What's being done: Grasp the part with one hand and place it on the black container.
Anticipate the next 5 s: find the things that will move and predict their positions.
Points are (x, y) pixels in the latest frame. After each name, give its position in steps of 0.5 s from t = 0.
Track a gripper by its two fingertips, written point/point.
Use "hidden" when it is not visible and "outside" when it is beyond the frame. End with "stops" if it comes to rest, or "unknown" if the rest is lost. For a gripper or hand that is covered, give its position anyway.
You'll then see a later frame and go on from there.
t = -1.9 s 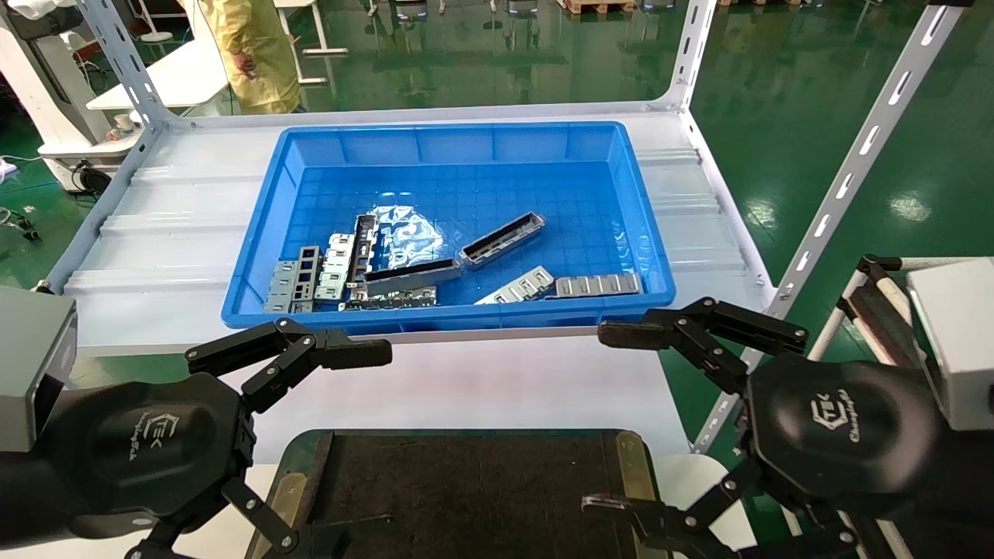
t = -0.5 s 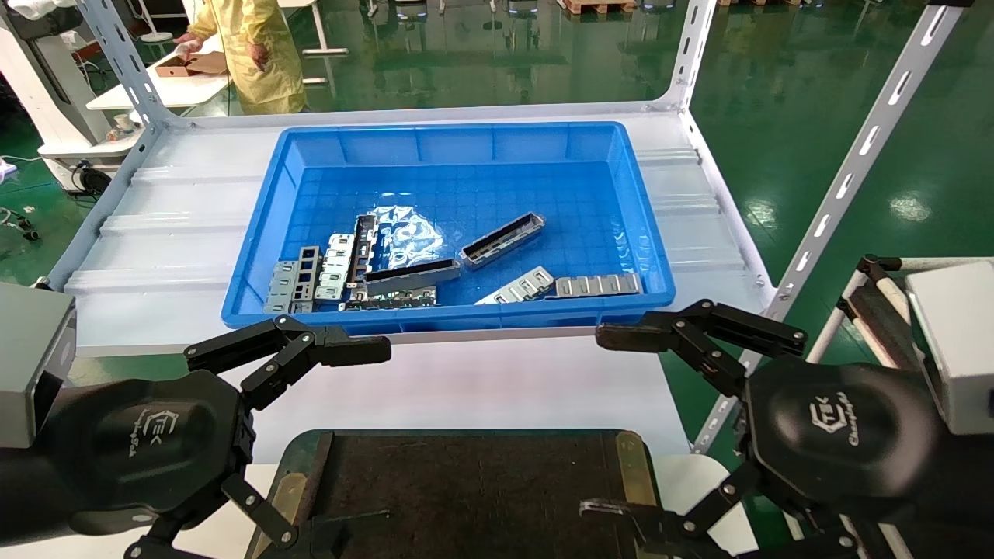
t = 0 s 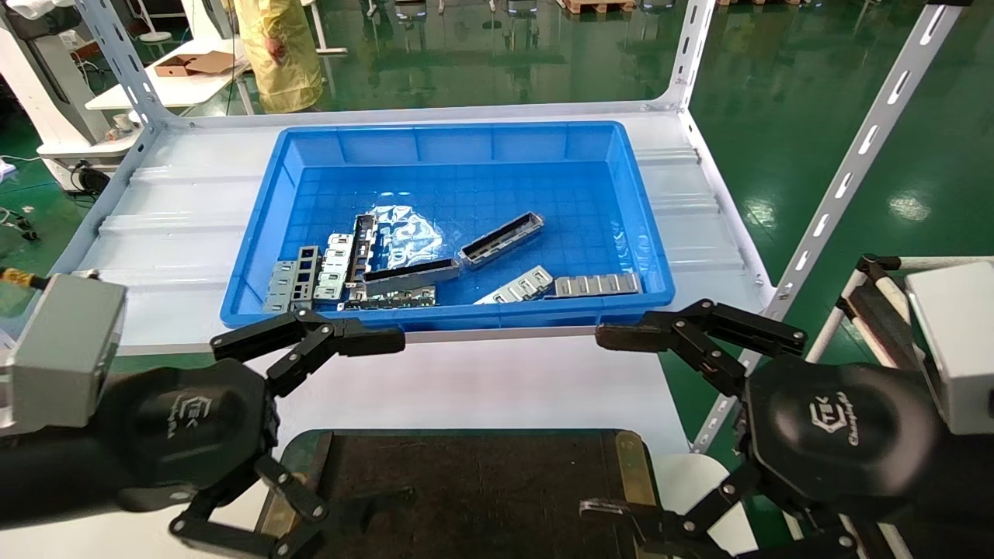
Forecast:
long silver metal part: (503, 239) (503, 239) (503, 239) (503, 239) (503, 239) (503, 239) (501, 236) (499, 232) (507, 231) (533, 233) (559, 236)
left gripper: (404, 339)/(415, 492) (416, 264)/(453, 360) (443, 257)/(478, 324) (470, 250)/(503, 287) (491, 243)/(522, 257) (489, 240)/(514, 254) (489, 234)/(508, 249) (488, 229)/(503, 245) (496, 226)/(509, 244) (516, 230)/(530, 249) (536, 233)/(551, 255)
right gripper: (596, 335)/(579, 506) (596, 335)/(579, 506) (596, 335)/(579, 506) (596, 335)/(579, 506) (596, 336)/(579, 505) (591, 339)/(575, 500) (581, 359)/(569, 473) (569, 383)/(563, 441) (562, 398)/(559, 421) stops

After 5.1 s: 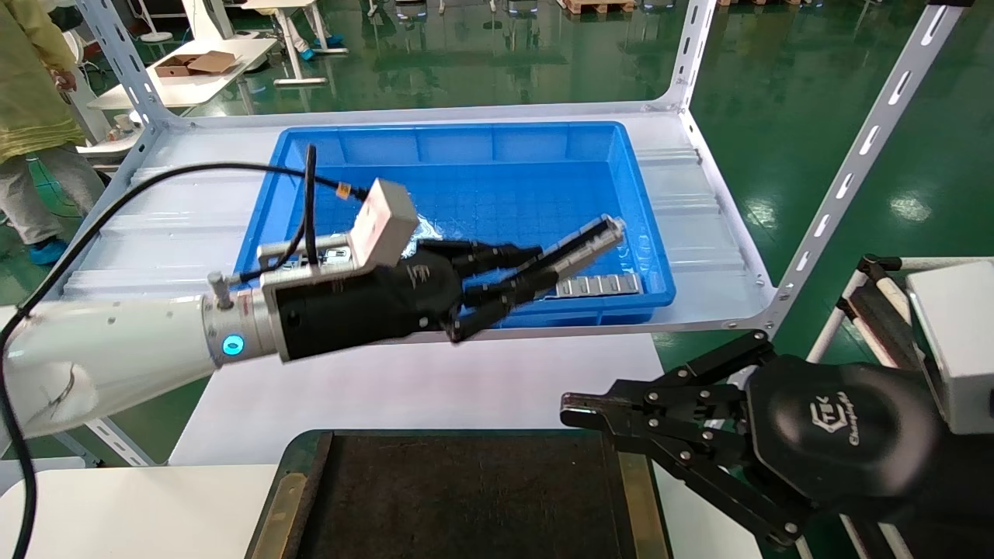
long silver metal part: (568, 258) (566, 409) (536, 495) (503, 477) (499, 467) (505, 468) (509, 472) (511, 476) (514, 479) stops
left gripper: (542, 252)/(558, 276) (542, 402)/(557, 426) (518, 496)/(536, 513) (490, 484)/(507, 492) (487, 475)/(505, 479) (493, 476)/(512, 479) (496, 480)/(515, 484) (494, 481)/(519, 486) (490, 478)/(525, 483) (485, 474)/(531, 480) (476, 475)/(533, 493)
right gripper: (561, 402)/(559, 416) (561, 402)/(559, 416) (561, 402)/(559, 416) (561, 402)/(559, 416) (561, 402)/(559, 416) (561, 402)/(559, 416) (561, 402)/(559, 416) (563, 393)/(559, 426) (568, 377)/(559, 444) (572, 362)/(559, 461) (587, 344)/(572, 490)

